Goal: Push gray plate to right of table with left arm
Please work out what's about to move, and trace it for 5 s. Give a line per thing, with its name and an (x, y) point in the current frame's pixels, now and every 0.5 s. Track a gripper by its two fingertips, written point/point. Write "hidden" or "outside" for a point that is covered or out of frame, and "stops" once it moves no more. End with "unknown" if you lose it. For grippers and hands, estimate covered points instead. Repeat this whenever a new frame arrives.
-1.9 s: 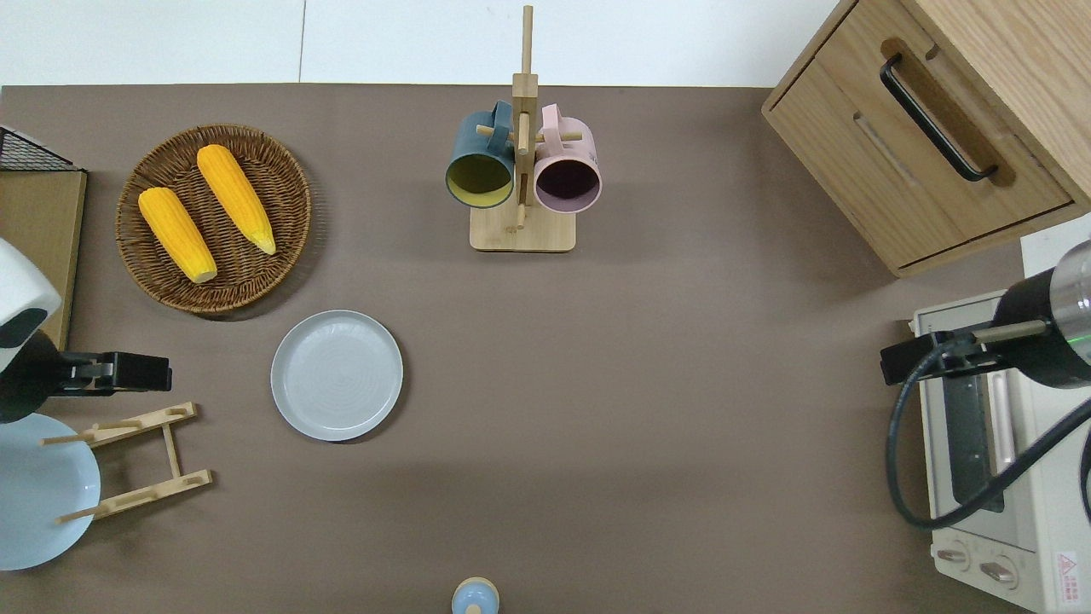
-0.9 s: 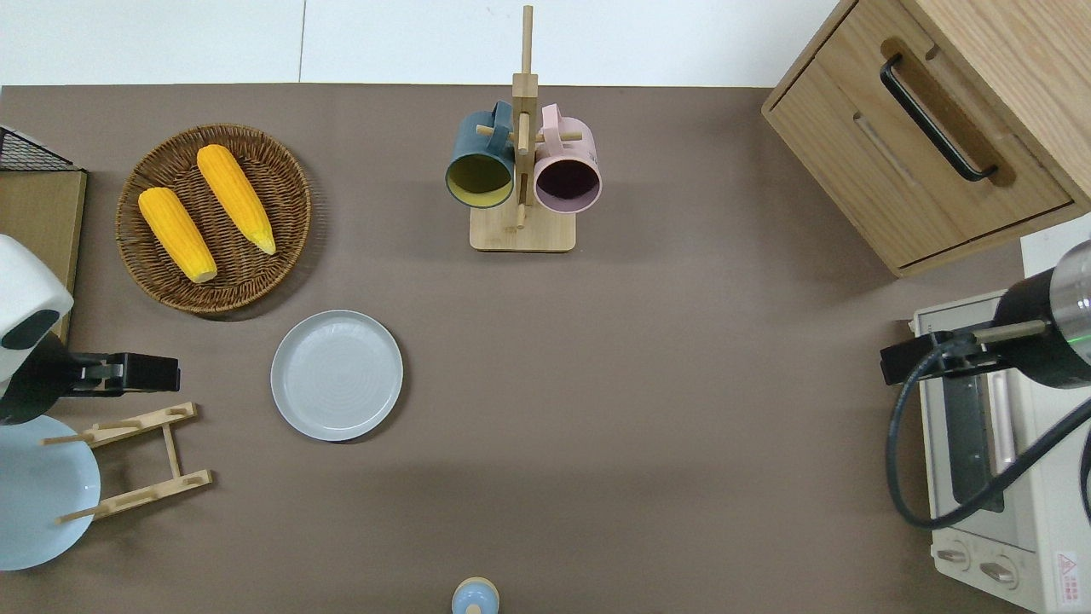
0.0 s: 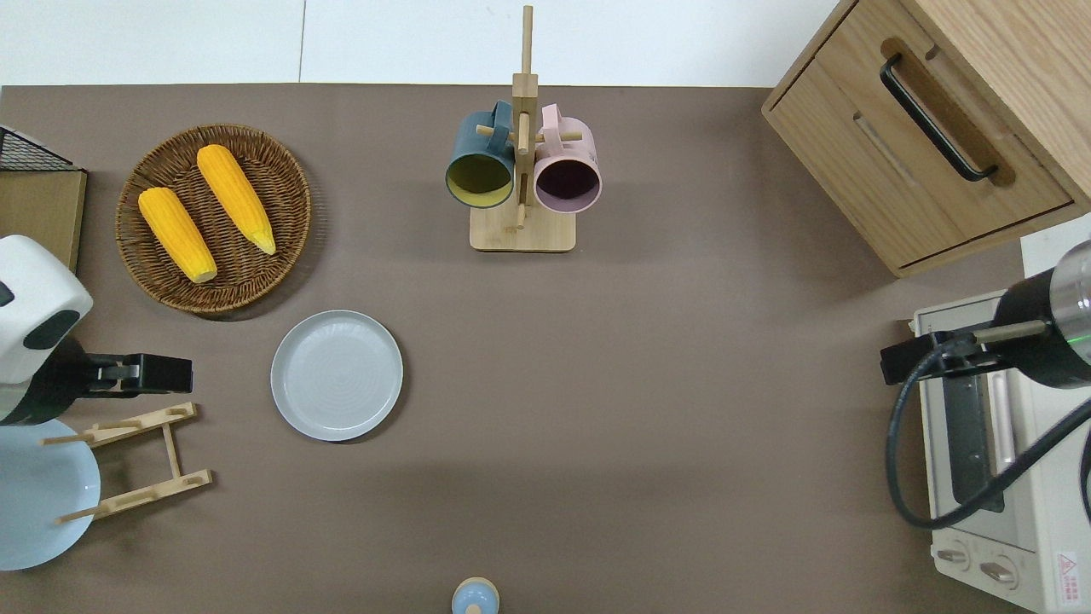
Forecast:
robot's left gripper: (187, 383)/(93, 388) (204, 386)/(114, 391) (240, 377)/(160, 382) (268, 367)/(197, 372) (296, 372)/(233, 377) (306, 380)/(246, 386) (312, 384)/(254, 390) (309, 384)/(256, 389) (292, 383)/(272, 385) (282, 382)/(279, 382) (281, 381)/(281, 381)

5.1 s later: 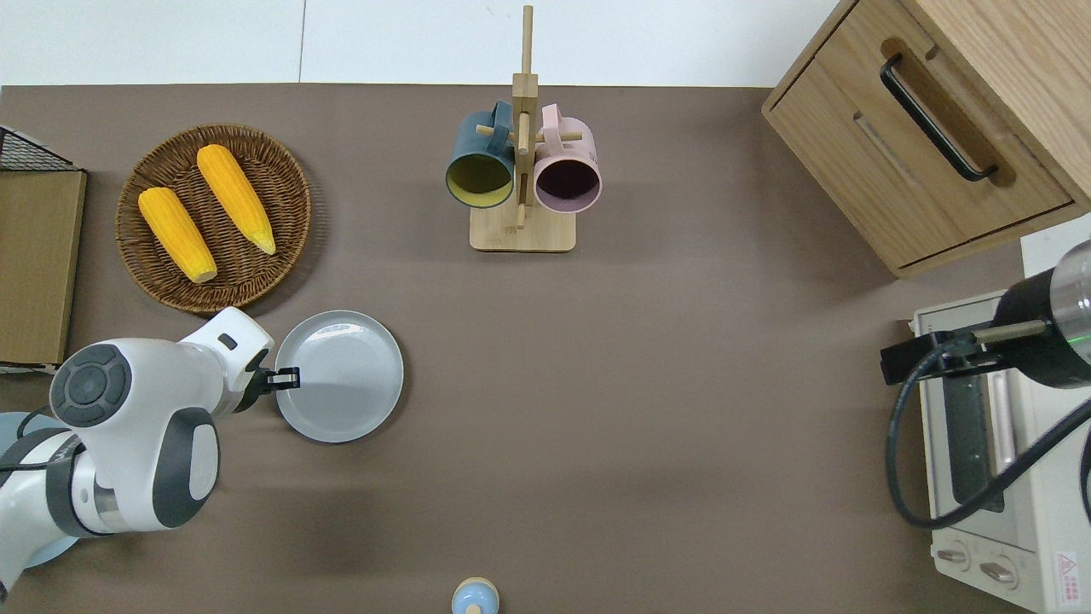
gray plate: (339, 377) (370, 376) (418, 382) (467, 392) (516, 398) (564, 407) (613, 415) (662, 426) (687, 427) stops
robot's left gripper: (281, 381)/(281, 381) (312, 382)/(311, 382) (356, 389)/(356, 389) (406, 401)/(405, 401) (457, 411)/(457, 411) (503, 419)/(503, 420) (544, 424)/(544, 424) (601, 440)/(601, 440) (624, 440)/(623, 440) (644, 431)/(614, 439) (654, 426)/(596, 443)

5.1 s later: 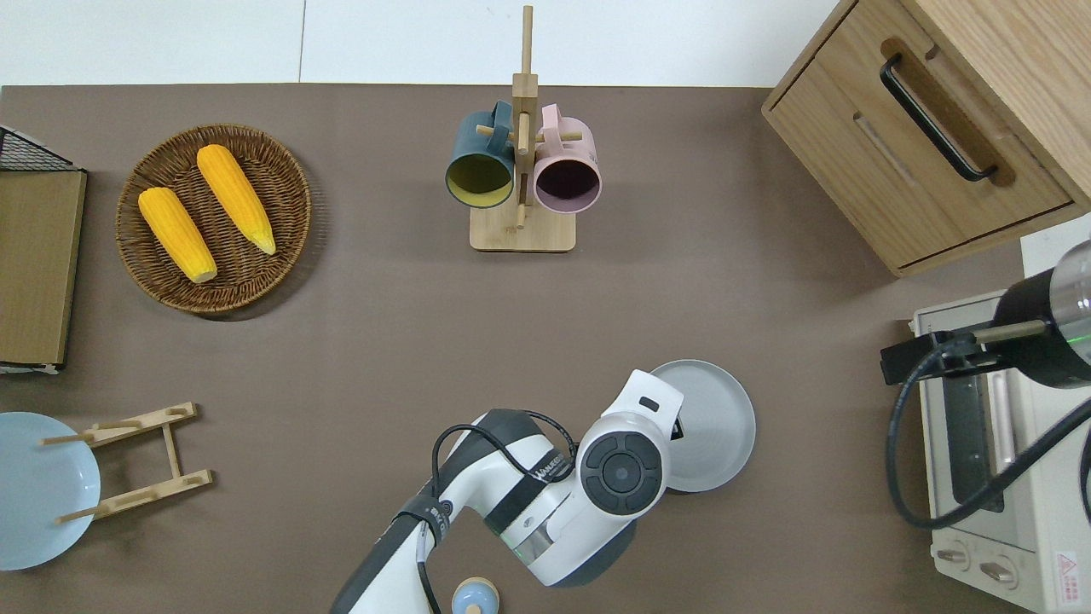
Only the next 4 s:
robot's left gripper: (648, 425)/(590, 442) (596, 406)/(535, 418) (520, 392)/(454, 396) (418, 386)/(347, 384) (318, 383)/(244, 378) (228, 377)/(146, 370) (172, 379)/(83, 375) (110, 381)/(15, 376) (114, 368)/(19, 361)

